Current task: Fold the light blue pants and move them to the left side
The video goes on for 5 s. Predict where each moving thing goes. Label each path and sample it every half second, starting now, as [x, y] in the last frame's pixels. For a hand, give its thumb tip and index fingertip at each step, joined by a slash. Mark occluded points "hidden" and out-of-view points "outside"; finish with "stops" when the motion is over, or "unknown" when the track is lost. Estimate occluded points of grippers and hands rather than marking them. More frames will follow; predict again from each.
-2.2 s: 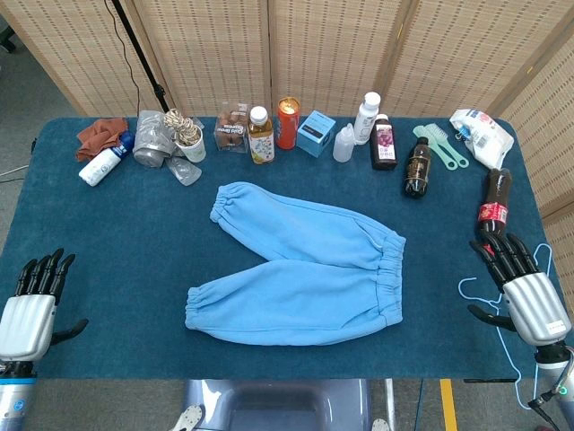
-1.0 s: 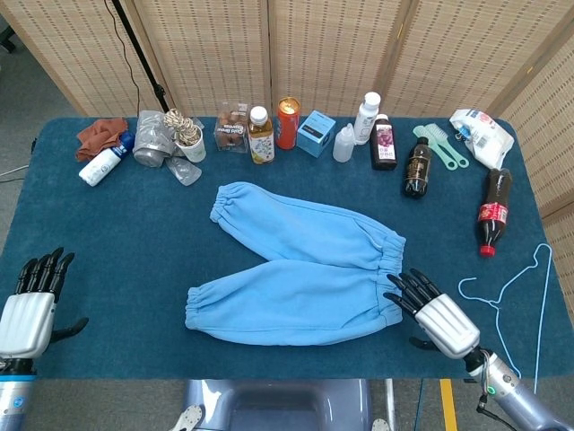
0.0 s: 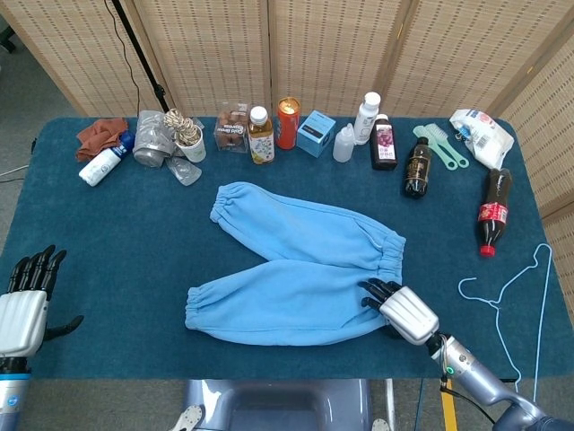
light blue pants: [303, 269] [303, 269] [302, 268] [302, 267] [302, 266] [303, 265] [303, 264] [303, 261] [303, 256] [304, 249] [306, 239]
left robot hand: [82, 316]/[65, 251] [106, 321]/[102, 257] [141, 334]/[156, 274] [178, 349]/[205, 297] [193, 342]/[220, 292] [206, 330]/[230, 290] [213, 317]/[229, 293] [209, 304]/[216, 292] [206, 292]/[212, 280] [210, 269]/[216, 257] [221, 238]/[228, 225]
right robot hand: [386, 327]/[362, 304] [377, 318]/[362, 304] [372, 312]/[361, 299] [372, 308]/[361, 296] [372, 306]/[361, 294] [372, 304]/[360, 291] [372, 303]/[360, 291] [373, 302]/[361, 289] [375, 296]/[363, 283] [379, 274]/[368, 261] [383, 244]/[373, 232]

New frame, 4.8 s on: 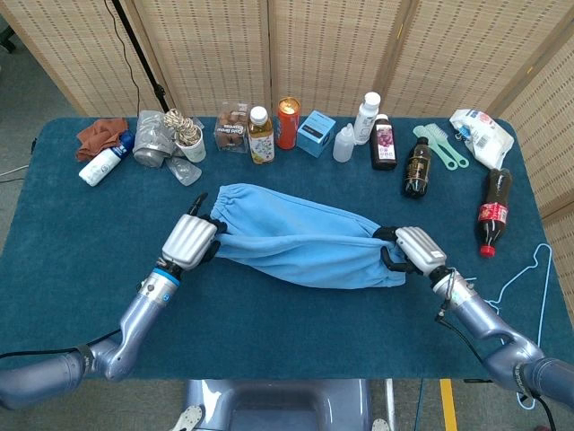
left robot hand: [218, 242]/[225, 230] [228, 229]/[235, 215] [238, 218]/[245, 203] [234, 212]/[250, 170] [223, 210]/[237, 165] [208, 220]/[218, 166] [189, 255]/[204, 197] [141, 277]/[143, 214] [98, 290]/[85, 224] [86, 292]/[66, 224] [86, 291]/[67, 224]
right robot hand: [383, 249]/[373, 236] [383, 235]/[374, 224] [385, 225]/[378, 214] [386, 230]/[382, 200] [393, 244]/[390, 185] [413, 250]/[407, 183] [427, 275]/[412, 210] [424, 288]/[399, 234] [405, 289]/[375, 239] [378, 284]/[348, 242] [380, 274]/[362, 245]

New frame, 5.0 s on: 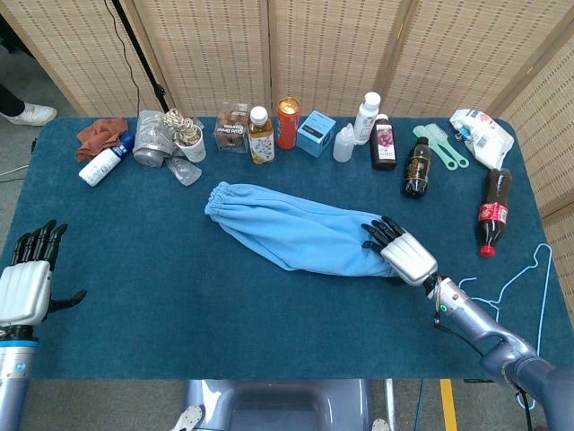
light blue pants: [309, 233] [309, 233] [319, 242] [336, 260] [317, 259] [301, 252] [293, 245] [292, 240] [292, 238] stops
left robot hand: [86, 291]/[67, 224] [88, 293]/[69, 225] [89, 293]/[70, 226] [88, 293]/[70, 226] [89, 293]/[71, 227] [86, 292]/[68, 225] [85, 291]/[66, 224] [83, 292]/[65, 225] [84, 293]/[67, 226] [117, 282]/[115, 218] [174, 264]/[195, 209]
right robot hand: [380, 274]/[362, 245] [380, 267]/[367, 249] [388, 280]/[372, 265] [404, 297]/[389, 284] [373, 285]/[356, 271] [333, 258]/[317, 242] [308, 234]/[291, 214] [281, 233]/[265, 213] [279, 236]/[245, 190] [339, 231]/[317, 173] [425, 251]/[420, 186]

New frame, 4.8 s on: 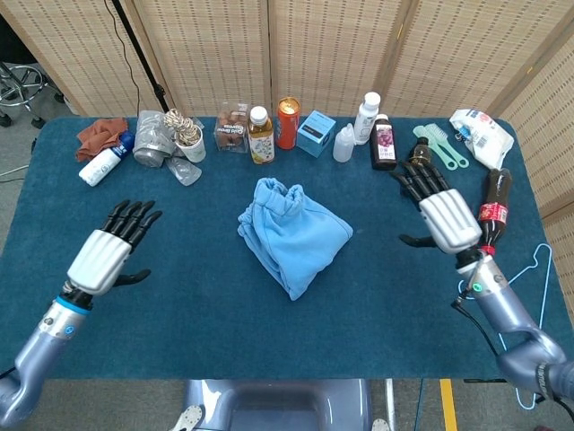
light blue pants: [291, 234] [291, 234] [291, 234] [292, 235] [295, 235] [298, 234] [299, 234] [291, 232] [269, 223] [210, 204] [156, 202]
left robot hand: [150, 271]/[161, 212] [211, 253]/[245, 205] [239, 252]/[278, 210] [246, 249]/[279, 212] [255, 245]/[283, 212] [265, 241]/[293, 208] [270, 239]/[293, 210] [263, 236]/[279, 212] [239, 225]/[249, 204] [178, 208]/[187, 186] [123, 210]/[130, 186]
right robot hand: [400, 237]/[391, 172] [464, 273]/[465, 206] [469, 286]/[487, 221] [468, 287]/[485, 221] [468, 289]/[484, 221] [468, 289]/[485, 221] [467, 292]/[484, 223] [466, 293]/[483, 224] [464, 295]/[480, 226] [459, 299]/[473, 230] [454, 302]/[466, 235]

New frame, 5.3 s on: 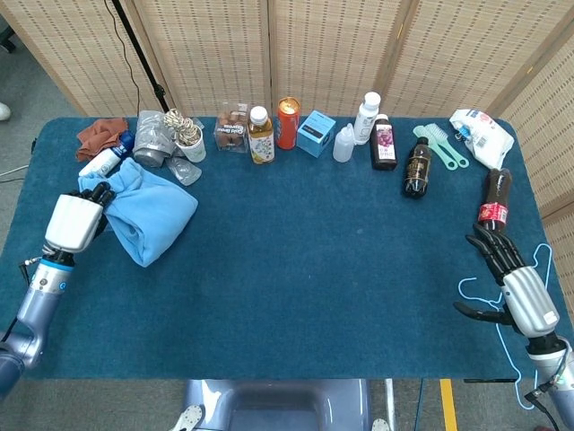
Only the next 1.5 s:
light blue pants: [142, 209] [141, 232] [140, 240] [139, 241]
left robot hand: [108, 218]/[114, 195] [104, 252]/[119, 217] [104, 276]/[121, 221] [106, 285]/[114, 227]

